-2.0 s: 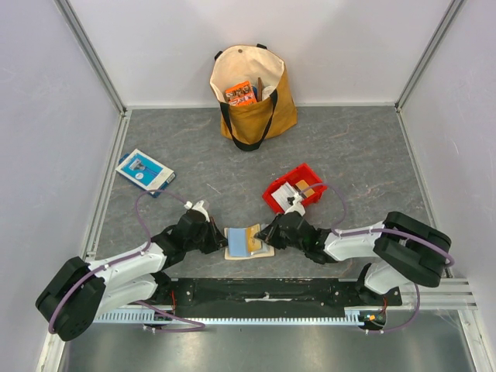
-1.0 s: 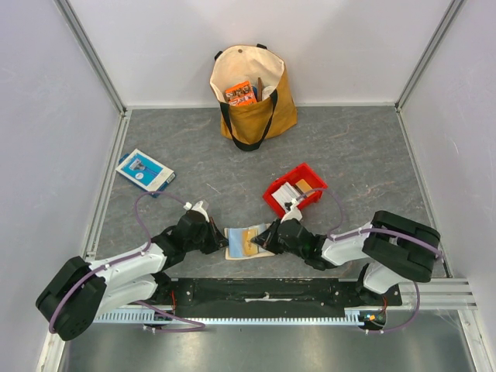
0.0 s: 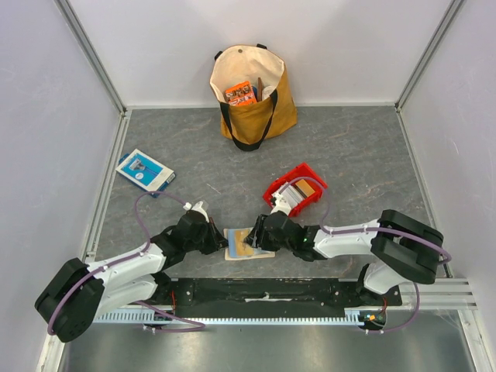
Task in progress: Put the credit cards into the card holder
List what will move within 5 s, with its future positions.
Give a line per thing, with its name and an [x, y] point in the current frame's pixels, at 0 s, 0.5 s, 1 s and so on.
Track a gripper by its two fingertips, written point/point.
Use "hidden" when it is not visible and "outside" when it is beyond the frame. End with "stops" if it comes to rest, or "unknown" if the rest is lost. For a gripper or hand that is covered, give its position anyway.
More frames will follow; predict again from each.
robot's right gripper: [245, 240]/[255, 242] [241, 243]/[248, 244] [239, 244]/[243, 244] [259, 194]/[277, 193] [286, 189]/[304, 186] [280, 192]/[298, 189] [279, 193]/[294, 191] [281, 192]/[294, 190] [285, 191]/[294, 189] [289, 189]/[294, 188] [292, 187]/[294, 187]

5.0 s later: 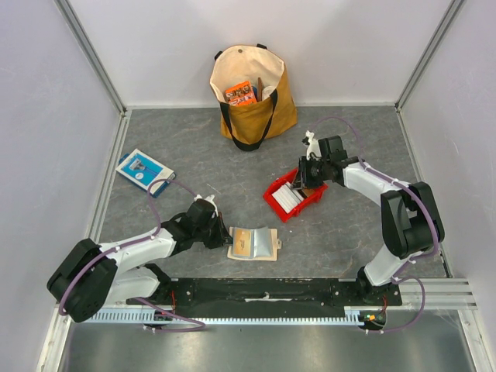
gold credit card: [304, 191] [304, 191] [304, 191] [301, 191] [298, 191] [295, 191] [299, 178] hidden [246, 227] [240, 230] [238, 230]
robot's right gripper: [292, 187]/[294, 187] [286, 187]/[296, 187] [286, 188]/[292, 189] [288, 188]/[290, 188] [295, 186]/[295, 186] [292, 192]/[293, 192] [300, 174]/[300, 174] [274, 191]/[274, 191] [247, 225]/[247, 225] [240, 228]/[240, 228] [238, 228]/[238, 228]

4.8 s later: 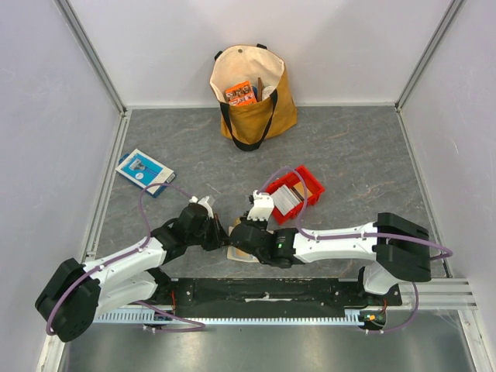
gold credit card: [238, 230] hidden hidden hidden hidden hidden hidden hidden [256, 243] [252, 245] [251, 244]
robot's right gripper: [238, 228]/[238, 228] [239, 229]/[239, 229] [241, 229]/[241, 229] [240, 229]/[240, 229] [235, 228]/[235, 228] [243, 230]/[243, 230] [258, 226]/[258, 226] [264, 231]/[264, 231] [251, 240]/[251, 240] [254, 242]/[254, 242] [250, 240]/[250, 240]

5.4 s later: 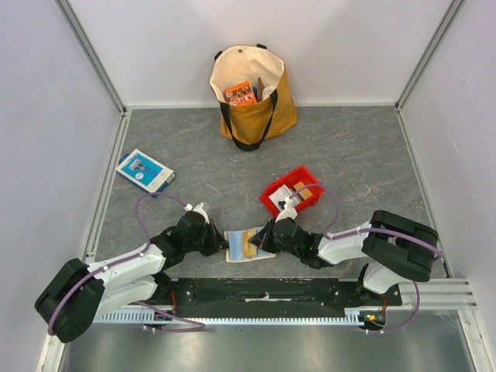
gold credit card: [250, 243] [248, 245] [244, 245] stops
robot's right gripper: [250, 241]/[250, 241] [246, 243]/[246, 243] [245, 241]/[256, 244] [238, 242]/[247, 243] [241, 242]/[250, 242] [278, 175]/[299, 175] [276, 188]/[295, 186] [273, 193]/[289, 191] [278, 190]/[289, 189] [283, 190]/[288, 189] [291, 187]/[291, 187]

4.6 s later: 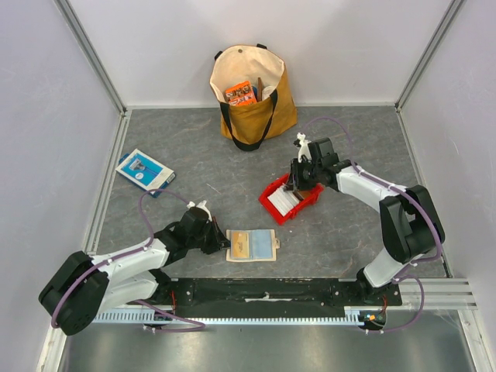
gold credit card: [299, 193] [296, 192] [294, 192] [293, 189] [286, 199] [276, 222] [270, 237] [270, 239] [266, 242] [256, 242] [251, 240]
robot's right gripper: [285, 189]/[288, 189] [293, 186]/[293, 186] [289, 191]/[290, 190] [293, 192]/[293, 192] [291, 182]/[291, 182] [272, 210]/[272, 210] [268, 237]/[268, 237] [273, 239]/[273, 239] [265, 241]/[265, 241] [248, 240]/[248, 240] [254, 238]/[254, 238]

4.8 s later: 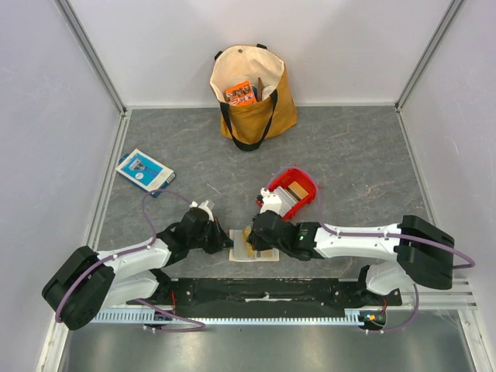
gold credit card: [250, 240] [255, 240] [259, 241] [260, 243] [257, 241] [254, 242] [252, 244] [251, 245] [248, 245] stops
robot's right gripper: [248, 238]/[248, 238] [255, 232]/[255, 232] [258, 240]/[258, 240] [258, 240]/[258, 240] [256, 239]/[256, 239] [257, 243]/[257, 243] [251, 243]/[251, 243] [250, 243]/[262, 245] [247, 243]/[257, 244] [247, 246]/[253, 247] [264, 182]/[282, 182]

